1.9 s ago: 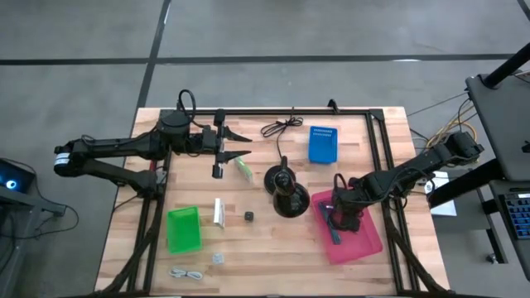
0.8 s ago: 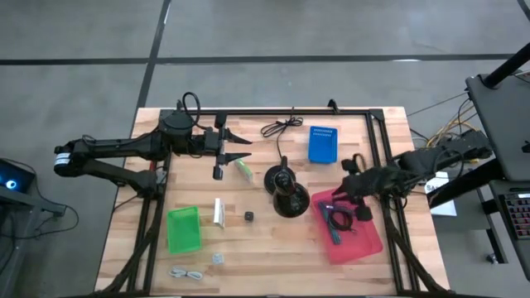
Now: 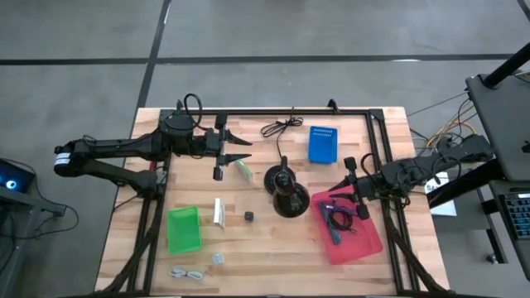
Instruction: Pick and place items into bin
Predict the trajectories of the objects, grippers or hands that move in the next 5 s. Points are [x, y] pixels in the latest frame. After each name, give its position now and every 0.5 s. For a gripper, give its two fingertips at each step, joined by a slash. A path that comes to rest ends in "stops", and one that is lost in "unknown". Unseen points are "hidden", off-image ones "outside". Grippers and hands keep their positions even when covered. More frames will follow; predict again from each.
robot's left gripper: [251, 143]/[250, 152] [251, 146]/[251, 154] [251, 146]/[251, 154] [249, 156]/[249, 163] [247, 160]/[248, 165] [247, 168]/[248, 173] [242, 187]/[243, 192] [230, 176]/[234, 178] [230, 189]/[236, 191] [229, 201]/[236, 204] [220, 209]/[227, 210]

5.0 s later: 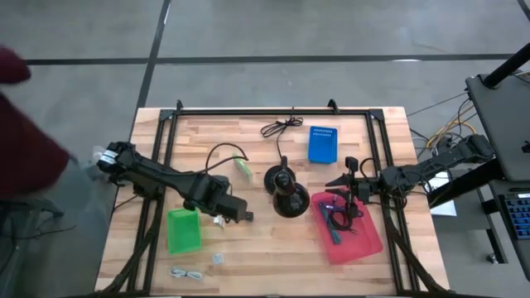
robot's left gripper: [220, 209]/[227, 210] [217, 212]/[223, 215] [209, 209]/[221, 213] [210, 209]/[222, 212] [211, 207]/[223, 209] [210, 207]/[222, 210] [210, 208]/[221, 211] [214, 209]/[218, 211] [214, 211]/[216, 212] [215, 212]/[217, 213] [223, 214]/[225, 215]

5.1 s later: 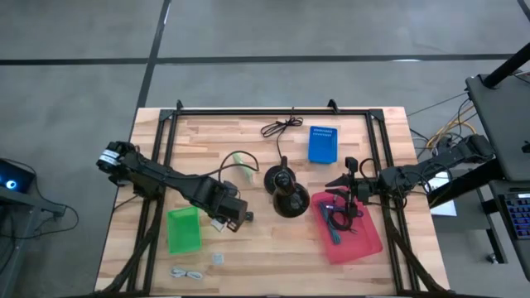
robot's left gripper: [223, 214]/[225, 215] [221, 220]/[223, 222] [220, 216]/[221, 217] [223, 208]/[224, 209] [212, 217]/[213, 219] [196, 220]/[197, 222] [194, 222]/[194, 224] [191, 223]/[191, 225] [190, 223]/[191, 225] [184, 221]/[185, 223] [182, 225]/[182, 227]

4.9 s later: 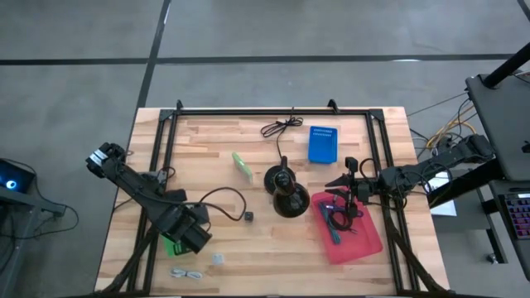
robot's left gripper: [183, 223]/[183, 225] [178, 223]/[178, 225] [176, 217]/[177, 219] [176, 215]/[177, 219] [176, 218]/[178, 222] [173, 217]/[177, 228] [173, 218]/[176, 226] [180, 217]/[180, 217] [178, 211]/[178, 211] [181, 224]/[181, 224] [177, 223]/[177, 223]

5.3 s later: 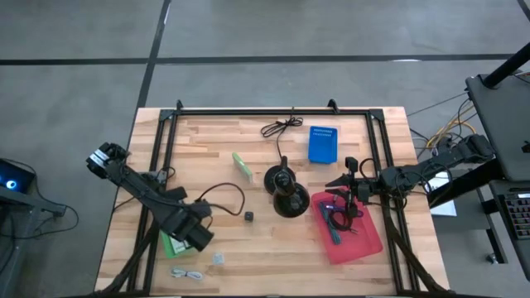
robot's left gripper: [188, 218]/[188, 218] [225, 201]/[225, 203] [231, 164]/[232, 176] [239, 152]/[238, 164] [245, 156]/[242, 167] [249, 159]/[244, 170] [247, 159]/[242, 169] [245, 157]/[240, 167] [245, 157]/[240, 166] [242, 161]/[242, 162] [241, 172]/[240, 173]

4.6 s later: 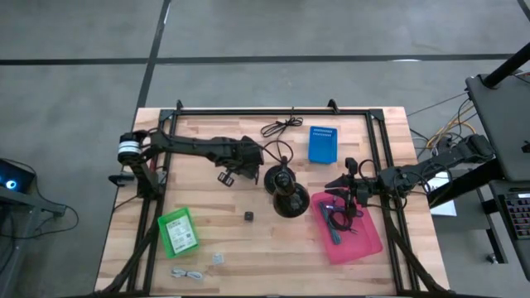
light green flat packet: hidden hidden [209, 241] [202, 239] [190, 236] [179, 233] [176, 230] [179, 229] [181, 229] stops
robot's left gripper: [242, 161]/[241, 162] [238, 179]/[237, 180] [220, 222]/[220, 223] [189, 240]/[189, 241] [176, 242]/[175, 244] [173, 236]/[172, 238] [170, 232]/[169, 234] [168, 222]/[167, 223] [175, 225]/[174, 227] [178, 220]/[176, 225] [179, 218]/[177, 227]

